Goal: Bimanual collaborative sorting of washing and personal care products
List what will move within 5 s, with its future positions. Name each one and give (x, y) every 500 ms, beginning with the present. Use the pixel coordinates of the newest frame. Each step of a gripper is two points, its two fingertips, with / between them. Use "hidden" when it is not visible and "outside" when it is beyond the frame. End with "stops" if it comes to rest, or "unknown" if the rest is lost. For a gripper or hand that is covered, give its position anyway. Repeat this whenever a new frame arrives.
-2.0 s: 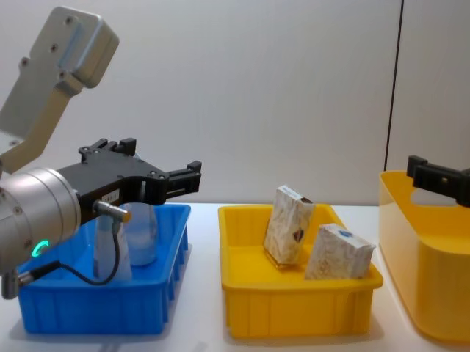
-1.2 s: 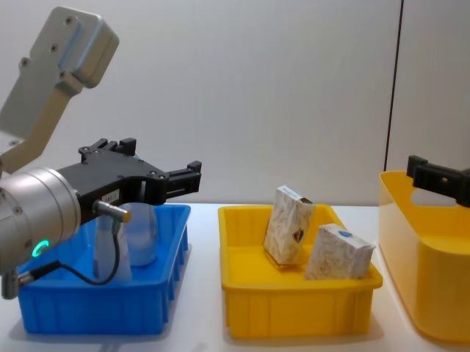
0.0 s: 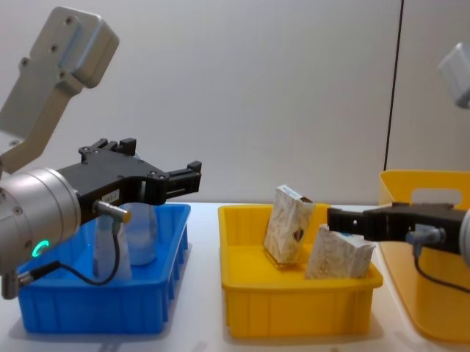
white patterned soap box: (338, 258) (338, 258) (338, 258) (338, 258) (336, 258) (330, 256) (328, 251) (324, 224) (329, 180) (381, 139) (450, 146)
right gripper: (331, 219)/(396, 210) (329, 231)/(388, 222) (327, 243)/(380, 234) (316, 249)/(361, 240) (311, 254)/(348, 245) (317, 255)/(334, 249) (319, 247)/(336, 242) (317, 217)/(335, 213) (322, 171)/(340, 169) (373, 131)/(391, 130) (436, 128)/(454, 127)

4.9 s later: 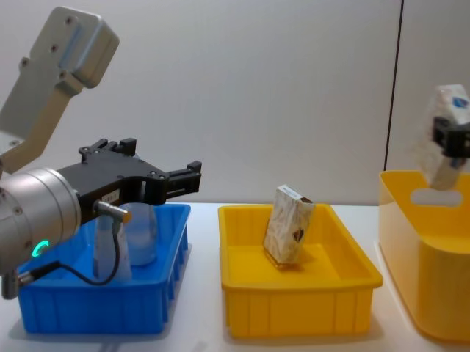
white patterned soap box: (446, 137) (468, 183) hidden hidden hidden hidden hidden hidden hidden hidden hidden
left gripper: (130, 147)/(196, 172) (130, 147)/(196, 172) (130, 147)/(196, 172) (130, 147)/(196, 172) (130, 147)/(196, 173) (127, 148)/(194, 173) (118, 152)/(185, 176) (97, 160)/(166, 183) (77, 169)/(147, 189) (67, 179)/(135, 197) (72, 194)/(136, 207)
right gripper: (436, 128)/(454, 127) outside outside outside (450, 172)/(468, 164) (409, 152)/(458, 141) (383, 139)/(450, 127) (378, 137)/(446, 125) (374, 135)/(441, 122) stops

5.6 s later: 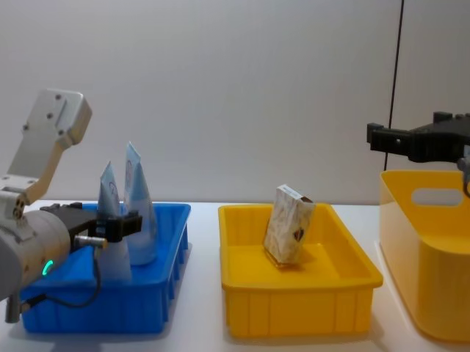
light blue facial cleanser tube: (112, 230) (103, 230) (105, 230) (115, 188) (125, 146) (159, 119) (214, 102) (239, 97) (253, 94) stops
left gripper: (77, 210)/(136, 220) (98, 225)/(121, 230) (105, 224)/(120, 227) (113, 180)/(129, 183) (122, 136)/(137, 140) (156, 111)/(173, 115) (214, 93)/(230, 98) (238, 89)/(255, 94) (252, 86)/(268, 91) (255, 85)/(271, 90) (256, 85)/(272, 89)
right gripper: (371, 133)/(438, 121) (371, 133)/(438, 121) (371, 133)/(438, 121) (371, 133)/(438, 121) (371, 133)/(438, 121) (371, 133)/(438, 121) (371, 133)/(438, 121) (363, 134)/(429, 120) (339, 140)/(400, 122) (296, 154)/(348, 130) (265, 166)/(311, 135)

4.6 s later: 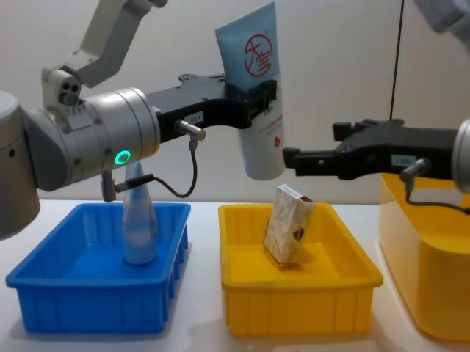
light blue facial cleanser tube: (256, 93) (256, 93) (257, 93) (256, 94) (253, 96) (249, 99) (253, 104) (267, 112) (300, 107) (357, 99) (427, 104)
left gripper: (256, 85)/(272, 89) (256, 85)/(272, 89) (256, 85)/(272, 89) (254, 84)/(274, 90) (245, 80)/(281, 93) (236, 76)/(289, 96) (233, 75)/(292, 97) stops
right gripper: (286, 158)/(337, 131) (259, 169)/(304, 136) (246, 166)/(287, 133) (235, 162)/(272, 130) (237, 153)/(265, 130) (238, 145)/(259, 129) (244, 142)/(261, 129) (260, 145)/(277, 133) (292, 138)/(311, 127) (345, 128)/(365, 120) (414, 134)/(435, 129)

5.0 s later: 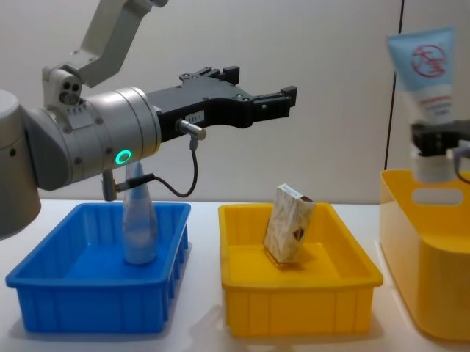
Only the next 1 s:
light blue facial cleanser tube: (427, 104) (462, 109) hidden

